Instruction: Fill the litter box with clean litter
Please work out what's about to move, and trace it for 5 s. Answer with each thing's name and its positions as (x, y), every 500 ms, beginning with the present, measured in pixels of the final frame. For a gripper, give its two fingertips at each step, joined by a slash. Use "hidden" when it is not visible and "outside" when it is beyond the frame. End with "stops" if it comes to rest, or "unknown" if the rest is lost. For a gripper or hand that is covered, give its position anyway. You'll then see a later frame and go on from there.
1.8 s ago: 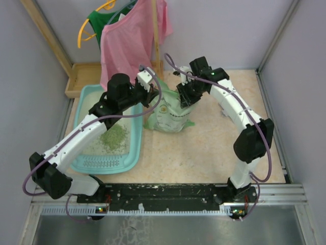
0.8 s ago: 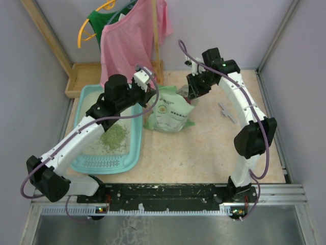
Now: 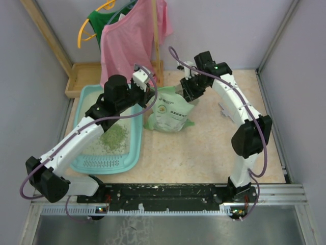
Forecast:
magenta plastic scoop: hidden hidden hidden hidden hidden hidden hidden hidden (182, 104) (189, 100) (192, 98)
robot's right gripper: (184, 102)/(187, 101) (181, 104)/(184, 103) (181, 105)/(184, 103) (182, 108)/(184, 107) (182, 111)/(184, 110) (180, 112)/(182, 110) (179, 112)/(181, 110) (181, 109)/(183, 109) (189, 102)/(191, 103) (196, 100)/(198, 101) (200, 97)/(201, 98)

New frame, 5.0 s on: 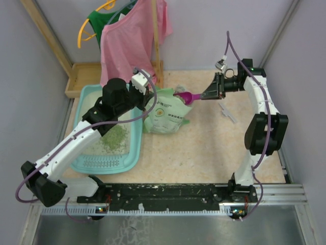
magenta plastic scoop: (193, 97) (196, 95) (198, 94) (198, 93) (200, 93) (201, 93) (202, 85) (198, 77) (185, 75) (169, 79) (148, 91)
robot's left gripper: (153, 94)/(153, 94) (150, 87)/(154, 90) (149, 85)/(154, 89) (147, 84)/(152, 88) (146, 84)/(152, 87) (146, 83)/(152, 87) (146, 83)/(151, 86) (144, 83)/(149, 86) (140, 83)/(145, 86) (133, 82)/(139, 85) (130, 81)/(137, 84)
robot's right gripper: (201, 97)/(201, 98) (206, 96)/(207, 97) (210, 95)/(210, 96) (212, 94)/(213, 95) (212, 98)/(212, 99) (215, 95)/(215, 97) (217, 89)/(217, 90) (217, 77)/(216, 79) (204, 75)/(203, 76) (187, 75)/(186, 77) (163, 83)/(163, 84)

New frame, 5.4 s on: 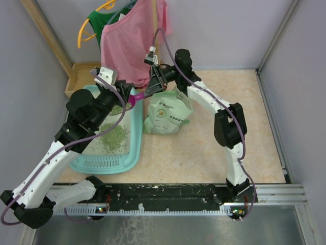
magenta plastic scoop: (129, 101) (124, 102) (119, 104) (117, 104) (116, 105) (118, 105) (121, 104) (124, 92) (127, 80) (196, 50) (221, 76)
robot's left gripper: (127, 81)/(133, 83) (115, 73)/(121, 75) (114, 72)/(120, 74) (113, 72)/(119, 73) (112, 72)/(119, 73) (113, 73)/(120, 75) (114, 80)/(121, 81) (113, 81)/(121, 83) (114, 82)/(122, 83) (136, 79)/(147, 85) (153, 80)/(163, 87)
robot's right gripper: (143, 96)/(142, 97) (134, 101)/(134, 102) (133, 98)/(132, 99) (130, 100)/(129, 101) (128, 102)/(127, 103) (126, 100)/(127, 99) (131, 105)/(133, 102) (133, 101)/(134, 98) (132, 85)/(134, 82) (196, 55)/(200, 53) (225, 86)/(229, 85)

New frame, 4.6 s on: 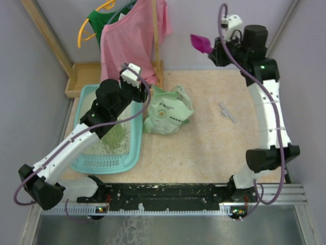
magenta plastic scoop: (205, 46) (224, 81) (235, 95) (237, 100) (239, 106) (247, 119) (254, 122) stops
robot's left gripper: (140, 79)/(151, 85) (154, 80)/(164, 87) (159, 82)/(168, 89) (161, 82)/(169, 89) (161, 81)/(170, 89) (160, 81)/(169, 89) (157, 80)/(166, 88) (157, 79)/(169, 92) (168, 84)/(175, 97) (166, 96)/(168, 101) (162, 97)/(162, 97)
robot's right gripper: (209, 55)/(213, 53) (226, 90)/(230, 90) (235, 99)/(238, 99) (236, 106)/(239, 107) (236, 110)/(243, 111) (240, 112)/(247, 113) (246, 116)/(253, 118) (246, 109)/(252, 110) (229, 99)/(236, 97) (198, 97)/(202, 95) (191, 101)/(195, 98)

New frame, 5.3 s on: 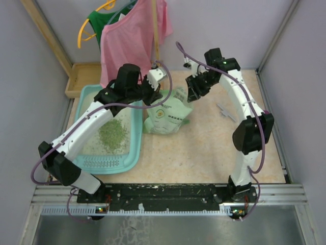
light green litter bag: (168, 112) (171, 108) (177, 105) (186, 104) (190, 108) (188, 110) (187, 111) (185, 113) (184, 113) (182, 115) (182, 116)
robot's left gripper: (162, 96)/(162, 96) (160, 92)/(160, 92) (169, 85)/(169, 85) (191, 84)/(191, 84) (179, 94)/(179, 94) (177, 94)/(177, 94) (173, 94)/(173, 94) (170, 95)/(170, 95) (169, 96)/(169, 96) (165, 96)/(165, 96) (165, 100)/(165, 100)
robot's right gripper: (188, 101)/(192, 98) (193, 103)/(193, 102) (219, 104)/(219, 104) (215, 107)/(222, 103) (217, 89)/(223, 87) (216, 114)/(220, 108) (224, 119)/(226, 110) (214, 118)/(215, 110) (210, 114)/(210, 112) (210, 114)/(210, 113) (209, 120)/(209, 120)

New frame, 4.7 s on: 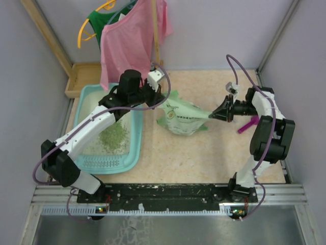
light green litter bag: (182, 115) (181, 116) (183, 119) (183, 118) (183, 118) (183, 118) (182, 116) (180, 116) (179, 120) stops
robot's left gripper: (164, 97)/(164, 97) (167, 98)/(168, 99) (158, 109)/(163, 117) (153, 105)/(161, 113) (160, 106)/(164, 112) (163, 109)/(163, 110) (160, 106)/(160, 106) (159, 105)/(159, 105) (154, 113)/(154, 113) stops
robot's right gripper: (209, 116)/(210, 116) (210, 121)/(210, 120) (210, 122)/(210, 121) (211, 121)/(211, 120) (211, 120)/(211, 120) (211, 120)/(211, 120) (212, 120)/(212, 119) (211, 124)/(211, 124) (210, 130)/(210, 129) (211, 128)/(212, 128) (210, 121)/(212, 113)

